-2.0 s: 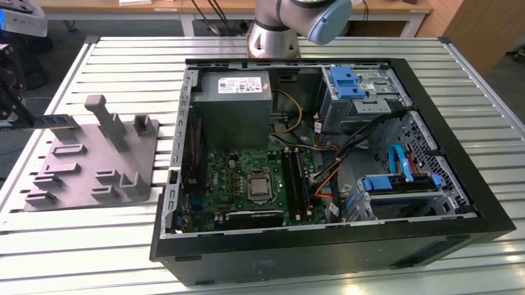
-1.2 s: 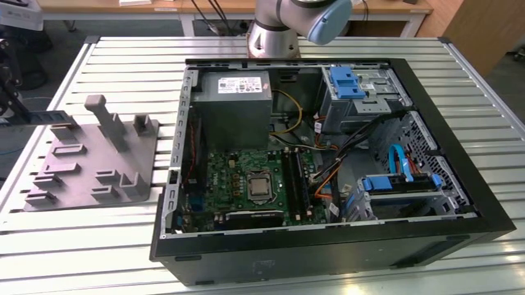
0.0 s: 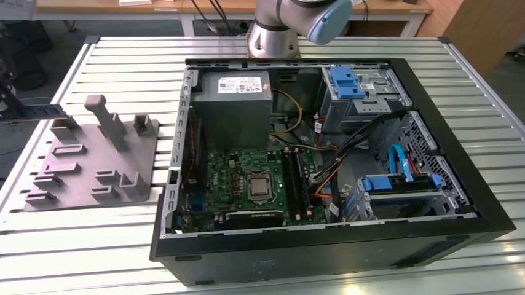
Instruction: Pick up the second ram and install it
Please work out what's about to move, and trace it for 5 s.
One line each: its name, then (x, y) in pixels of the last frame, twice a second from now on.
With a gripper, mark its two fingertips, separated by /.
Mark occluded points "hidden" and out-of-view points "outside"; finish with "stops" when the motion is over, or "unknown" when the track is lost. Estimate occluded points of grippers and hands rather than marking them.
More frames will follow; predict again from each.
blue RAM stick: (12, 113) (10, 111) (7, 108) (5, 105) (2, 102) (1, 99) (0, 95) (0, 92) (0, 88) stops
gripper: (23, 120)/(22, 122) (21, 117)/(20, 120) (18, 115)/(17, 117) (16, 113)/(15, 115) (13, 110)/(12, 112) (11, 107)/(9, 109) (8, 104)/(6, 106) (4, 101)/(3, 103) (1, 97)/outside stops

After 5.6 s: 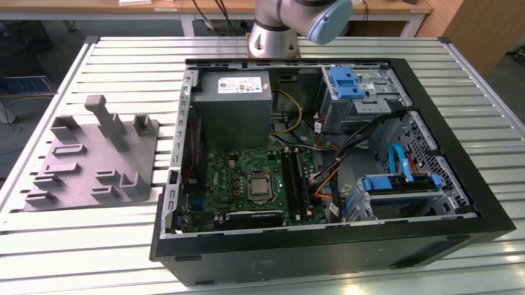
blue RAM stick: (0, 86) (6, 86) (12, 85) (16, 85) (19, 84) (22, 83) (29, 83) (37, 83) (45, 83) (53, 83) (61, 83)
gripper: (8, 96)/(6, 98) (18, 95)/(17, 98) (26, 95)/(25, 97) (30, 93)/(29, 96) (33, 91)/(32, 93) (37, 91)/(36, 93) (44, 91)/(43, 93) (53, 91)/(52, 93) (61, 91)/(60, 93) (68, 91)/(67, 93) (76, 90)/(75, 93)

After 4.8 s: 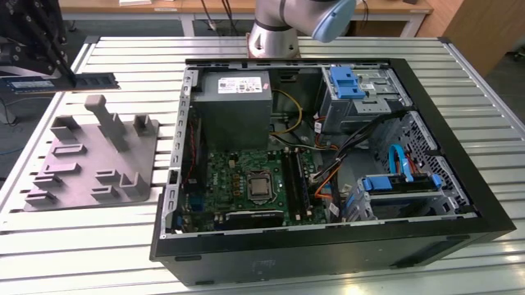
blue RAM stick: (58, 83) (64, 83) (70, 83) (76, 83) (83, 83) (89, 83) (96, 83) (102, 83) (109, 83) (115, 83) (122, 84)
gripper: (73, 91)/(72, 93) (79, 90)/(79, 93) (84, 90)/(84, 93) (90, 91)/(89, 93) (95, 91)/(94, 93) (101, 91)/(101, 93) (108, 91)/(107, 93) (114, 91)/(113, 93) (120, 91)/(119, 93) (126, 91)/(125, 93) (132, 91)/(132, 93)

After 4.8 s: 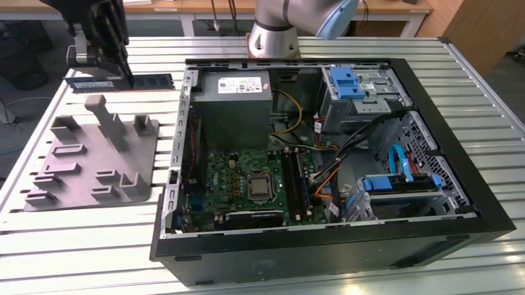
blue RAM stick: (119, 84) (127, 84) (134, 84) (139, 84) (145, 84) (151, 84) (158, 84) (166, 84) (174, 85) (182, 85) (191, 85)
gripper: (130, 91)/(129, 93) (136, 91)/(135, 93) (142, 91)/(142, 93) (149, 91)/(148, 93) (154, 91)/(154, 93) (160, 91)/(160, 93) (166, 91)/(166, 93) (173, 91)/(173, 93) (180, 91)/(180, 94) (188, 92)/(188, 94) (198, 92)/(198, 94)

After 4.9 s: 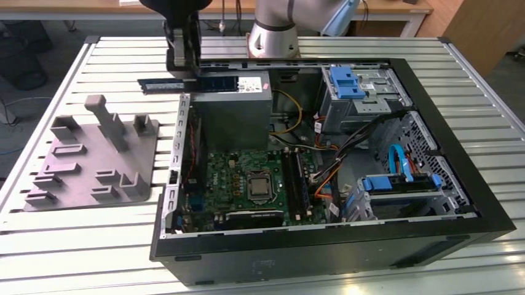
blue RAM stick: (189, 85) (200, 86) (211, 86) (222, 87) (233, 89) (244, 90) (251, 92) (257, 94) (262, 95) (266, 97) (269, 98)
gripper: (196, 92)/(196, 94) (206, 93)/(206, 95) (218, 93)/(218, 95) (229, 94)/(230, 96) (240, 95)/(241, 97) (250, 96)/(250, 98) (257, 98)/(258, 100) (263, 100)/(263, 102) (267, 101)/(268, 103) (271, 103)/(271, 105) (274, 104)/(274, 106)

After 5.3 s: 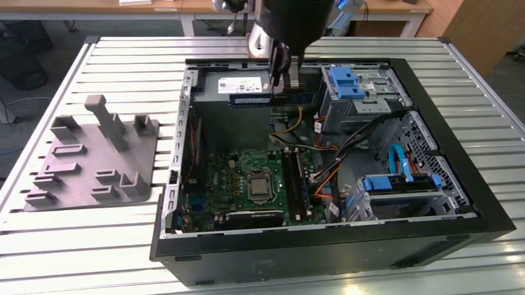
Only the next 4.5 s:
blue RAM stick: (272, 99) (276, 102) (279, 104) (281, 105) (281, 109) (281, 115) (280, 120) (279, 125) (279, 129) (278, 132)
gripper: (276, 105)/(276, 107) (280, 107)/(281, 109) (284, 110)/(285, 112) (285, 110)/(285, 112) (285, 111)/(285, 114) (286, 121)/(286, 123) (285, 125)/(285, 127) (285, 129)/(285, 131) (284, 133)/(285, 135) (284, 137)/(284, 139)

